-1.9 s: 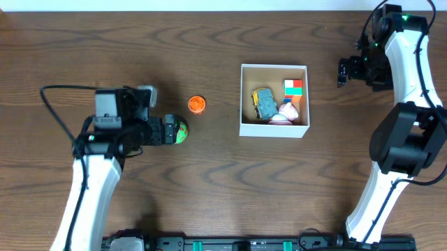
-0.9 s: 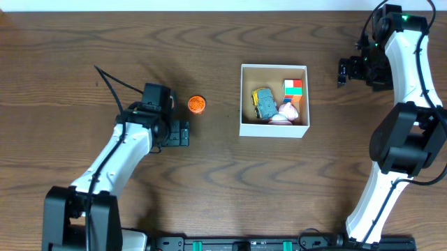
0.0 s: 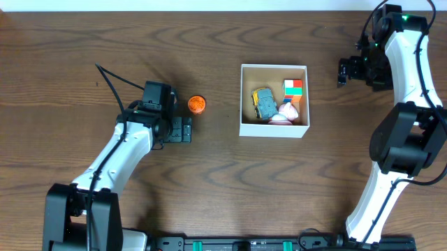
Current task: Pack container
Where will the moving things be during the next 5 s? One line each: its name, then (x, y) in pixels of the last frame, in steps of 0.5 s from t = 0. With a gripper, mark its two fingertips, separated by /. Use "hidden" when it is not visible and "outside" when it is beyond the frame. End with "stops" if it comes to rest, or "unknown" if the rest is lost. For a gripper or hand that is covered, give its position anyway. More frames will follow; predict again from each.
green patterned ball: hidden hidden hidden hidden (172, 134) hidden hidden (262, 104) (254, 114) stops
robot's left gripper: (155, 130)/(186, 132) (156, 133)/(187, 134) (157, 132)/(188, 133) (161, 132)/(184, 133) (165, 132)/(180, 132) (185, 100)/(203, 103) (250, 86)/(270, 99) (250, 87)/(279, 104) (218, 81)/(251, 94) (148, 99)/(183, 96) (163, 97)/(195, 98)

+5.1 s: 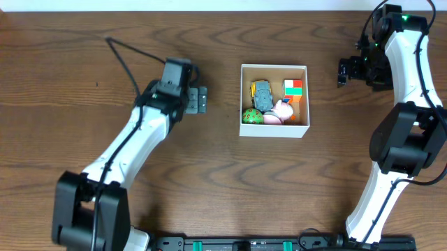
robot's left gripper: (166, 94)/(199, 96) (172, 92)/(204, 96) (174, 97)/(205, 102) (174, 100)/(204, 105) (173, 92)/(205, 97) (179, 91)/(209, 95) (178, 92)/(208, 96) (179, 98)/(208, 102) (179, 101)/(208, 105) (179, 102)/(208, 106) (182, 104)/(204, 107)

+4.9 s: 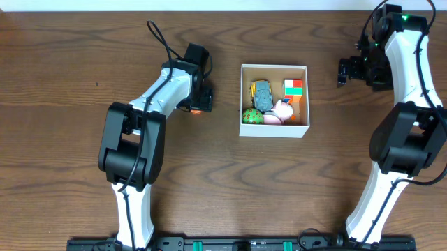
orange round toy: (196, 105) (196, 105) (195, 105) (192, 98) (225, 104) (269, 117) stops
robot's left gripper: (182, 103)/(204, 106) (183, 103)/(203, 106) (185, 102)/(201, 104) (184, 99)/(201, 102) (209, 70)/(229, 75) (270, 83)/(289, 93) (230, 73)/(263, 88) (153, 82)/(196, 86) (107, 135)/(154, 131) (124, 160)/(163, 155) (126, 163)/(166, 163)

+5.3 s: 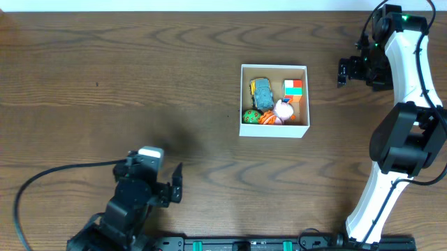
robot's left gripper: (143, 155)/(181, 164) (146, 146)/(181, 157) (136, 147)/(172, 156) (127, 134)/(166, 140) (127, 139)/(165, 143) stops
robot's right gripper: (339, 85)/(372, 89) (339, 85)/(372, 90) (339, 85)/(372, 90) (339, 85)/(372, 90) (339, 85)/(372, 90) (339, 85)/(372, 90) (339, 85)/(372, 90) (339, 85)/(372, 90) (339, 85)/(372, 90) (350, 54)/(387, 58) (340, 64)/(385, 58)

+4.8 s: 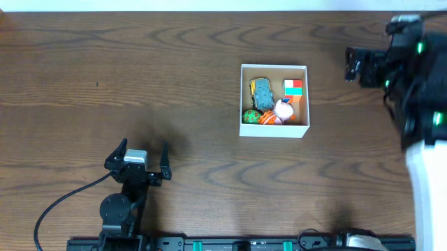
robot's right gripper: (345, 50)/(387, 49) (330, 106)/(373, 99) (319, 132)/(358, 124) (324, 134)/(365, 128) (321, 140)/(361, 134) stops

